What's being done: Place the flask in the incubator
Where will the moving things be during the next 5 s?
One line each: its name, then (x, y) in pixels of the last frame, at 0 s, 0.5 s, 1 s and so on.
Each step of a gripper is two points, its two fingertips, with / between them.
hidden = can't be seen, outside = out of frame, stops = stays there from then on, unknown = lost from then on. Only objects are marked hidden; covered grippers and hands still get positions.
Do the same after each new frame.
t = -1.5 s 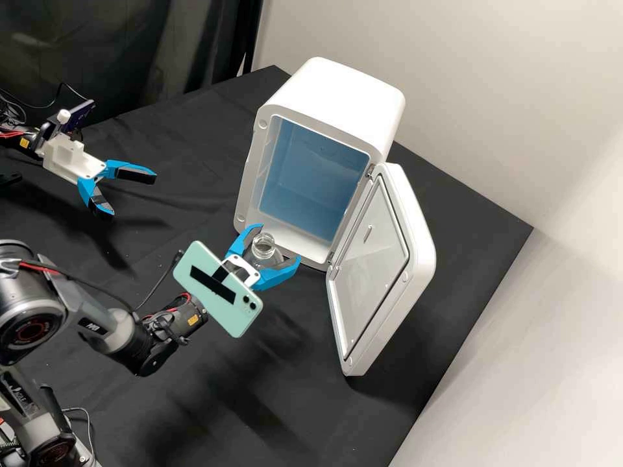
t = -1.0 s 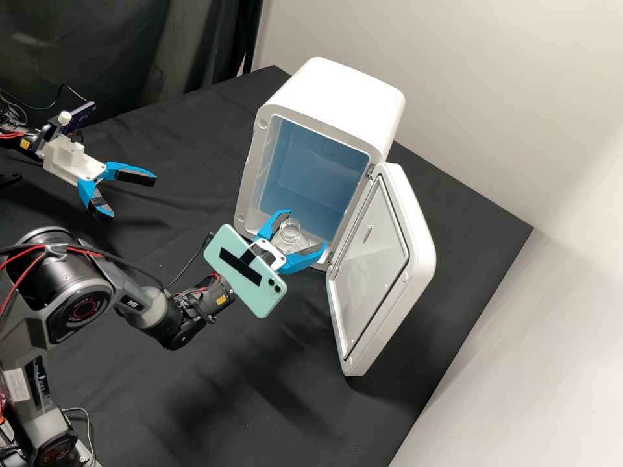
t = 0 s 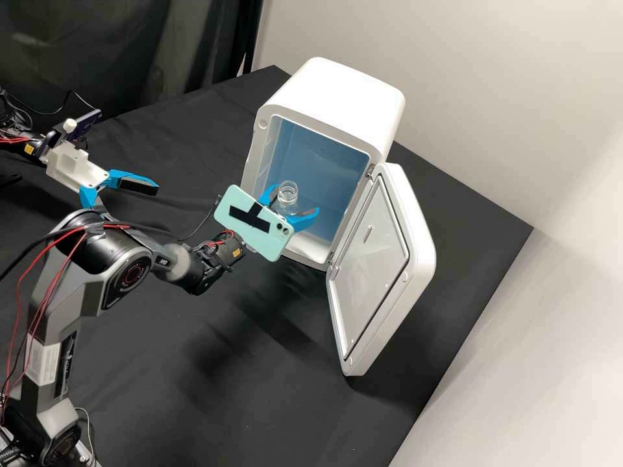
clear glass flask: (285, 204) (299, 203) (312, 201) (317, 193) (319, 184) (320, 179) (304, 193) (302, 198) (303, 198) (307, 195) (307, 191)
robot's left gripper: (108, 220)/(151, 186) (109, 224)/(152, 190) (108, 229)/(154, 193) (112, 228)/(157, 192) stops
robot's right gripper: (302, 219) (320, 216) (333, 202) (334, 194) (319, 203) (313, 216) (318, 214) (321, 211) (321, 213) (316, 208) (313, 207)

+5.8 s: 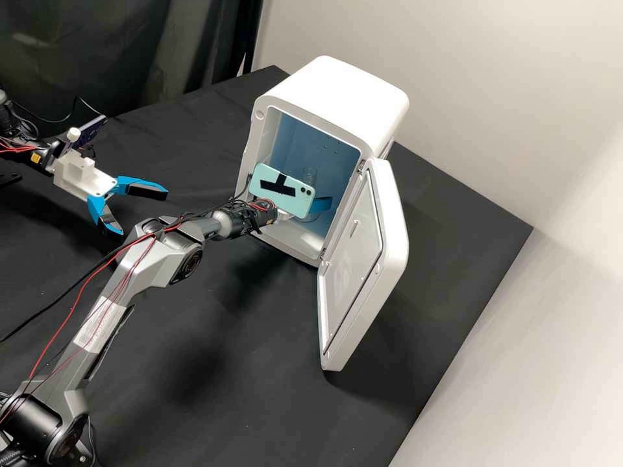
robot's left gripper: (116, 230)/(160, 192) (116, 230)/(160, 192) (116, 230)/(160, 192) (116, 230)/(160, 192) (116, 230)/(160, 192) (116, 230)/(160, 192) (116, 230)/(160, 192) (117, 226)/(160, 188) (116, 225)/(159, 186) (112, 225)/(158, 186) (111, 219)/(156, 179)
robot's right gripper: (321, 213) (316, 208) (313, 207) (307, 206) (305, 206) (307, 210) (308, 211) (319, 217) (311, 221) (297, 224) (281, 246)

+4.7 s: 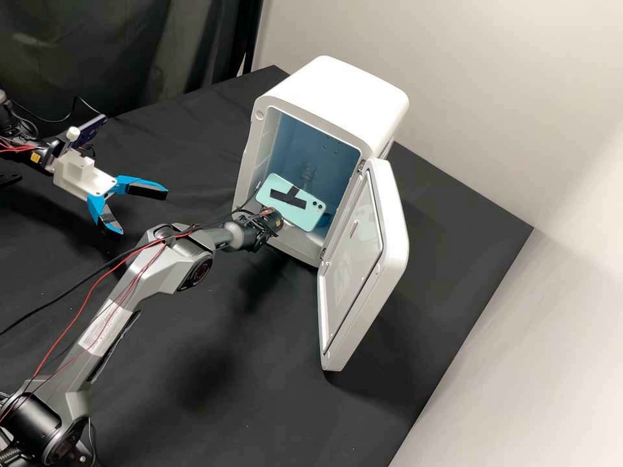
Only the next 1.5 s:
robot's right gripper: (312, 215) (318, 211) (305, 219) (287, 231)

